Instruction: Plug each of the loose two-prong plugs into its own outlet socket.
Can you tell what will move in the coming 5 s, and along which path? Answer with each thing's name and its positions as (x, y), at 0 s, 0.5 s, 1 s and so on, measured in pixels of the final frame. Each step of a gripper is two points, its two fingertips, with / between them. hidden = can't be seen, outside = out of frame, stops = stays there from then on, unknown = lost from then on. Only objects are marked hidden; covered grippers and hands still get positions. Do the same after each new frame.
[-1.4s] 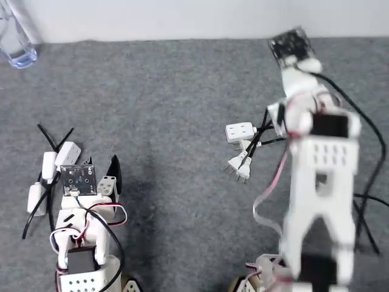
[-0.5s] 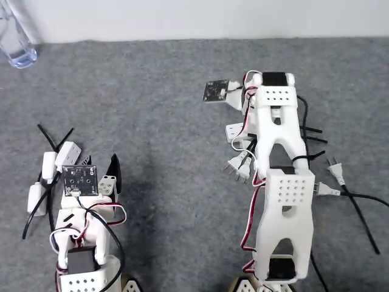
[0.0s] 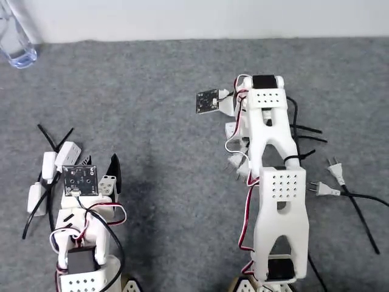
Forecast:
white outlet socket with black cord: (239, 131) (228, 145) (216, 159) (205, 171) (197, 177) (190, 182) stops
right gripper: (244, 139)/(244, 122) (232, 153)/(232, 136) (220, 168)/(220, 151) (208, 180)/(209, 163) (199, 185)/(201, 169) (192, 190)/(195, 173) (192, 193)/(195, 170) (217, 182)/(220, 159) (245, 168)/(247, 147) (254, 161)/(254, 142) (259, 158)/(258, 143)

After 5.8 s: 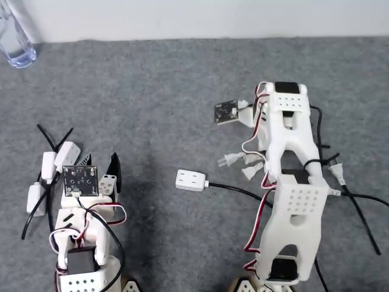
white two-prong plug with black cord: (233, 159) (291, 158) (326, 157) hidden (355, 205) stops
right gripper: (261, 153)/(261, 148) (317, 156)/(317, 150) (356, 164)/(357, 156) (370, 182)/(372, 169) (318, 178)/(319, 161) (269, 175)/(268, 156) (261, 178)/(260, 157) (260, 178)/(259, 157) stops

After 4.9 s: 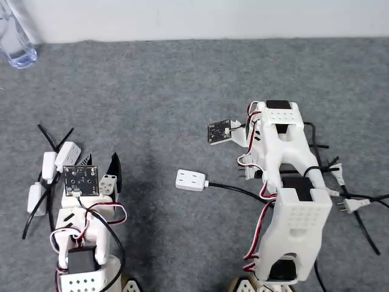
white two-prong plug with black cord: (253, 173) (253, 173) (253, 170) (250, 168) stops
white two-prong plug with black cord: (252, 159) (252, 159) (252, 157) (251, 155) (252, 152) (291, 146) (338, 162) (347, 178) (338, 184) (337, 186) (337, 187)
right gripper: (259, 175)/(258, 158) (259, 175)/(258, 158) (259, 167)/(258, 154) (258, 161)/(258, 151) (260, 156)/(260, 148) (299, 151)/(300, 143) (344, 168)/(347, 160) (357, 185)/(361, 174) (356, 190)/(361, 176) (312, 177)/(316, 163) (265, 165)/(268, 151)

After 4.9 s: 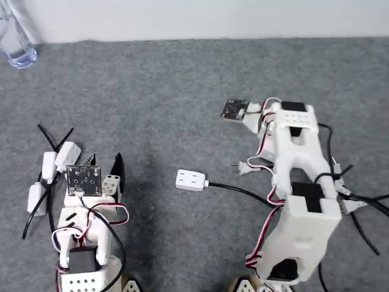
white two-prong plug with black cord: (247, 168) (247, 168) (247, 176) (246, 174) (246, 173) (246, 172) (246, 172) (245, 170) (244, 170) (244, 170) hidden
right gripper: (267, 163)/(272, 150) (254, 171)/(255, 156) (251, 175)/(251, 162) (249, 177)/(249, 163) (247, 178)/(247, 163) (246, 180)/(246, 164) (246, 180)/(246, 165) (245, 177)/(245, 164) (245, 176)/(244, 164) stops

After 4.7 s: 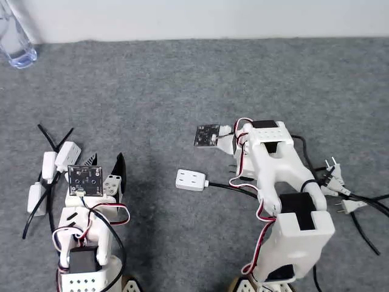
white two-prong plug with black cord: (325, 190) (325, 194) (325, 197) stops
left gripper: (96, 153)/(121, 152) (103, 152)/(127, 152) (109, 152)/(133, 151) (130, 155)/(157, 146) (151, 161)/(181, 159) (155, 163)/(183, 163) (154, 162)/(181, 162) (152, 160)/(180, 160) (153, 161)/(183, 158) (152, 161)/(183, 156) (153, 164)/(185, 160)
right gripper: (244, 175)/(246, 163) (242, 175)/(245, 163) (239, 175)/(244, 164) (224, 182)/(229, 170) (204, 185)/(209, 174) (198, 183)/(203, 172) (198, 181)/(202, 170) (198, 181)/(203, 170) (202, 179)/(207, 169) (202, 176)/(208, 165) (199, 176)/(207, 162)

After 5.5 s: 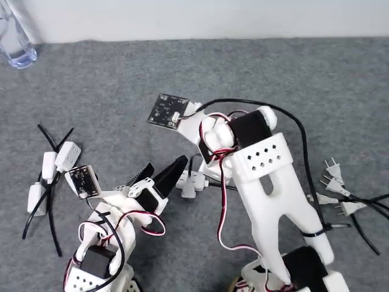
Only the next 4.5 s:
white two-prong plug with black cord: (189, 188) (196, 183) (200, 180) (199, 181) (198, 181) hidden hidden hidden (281, 167) (281, 167)
left gripper: (150, 162)/(185, 155) (109, 164)/(139, 146) (83, 166)/(112, 142) (82, 167)/(115, 147) (81, 169)/(117, 150) stops
right gripper: (212, 173)/(221, 155) (215, 170)/(224, 152) (213, 171)/(221, 154) (202, 178)/(210, 165) (200, 183)/(207, 172) (230, 174)/(236, 163) (260, 166)/(264, 155) (266, 170)/(278, 155) (297, 174)/(309, 160) (292, 178)/(304, 164)

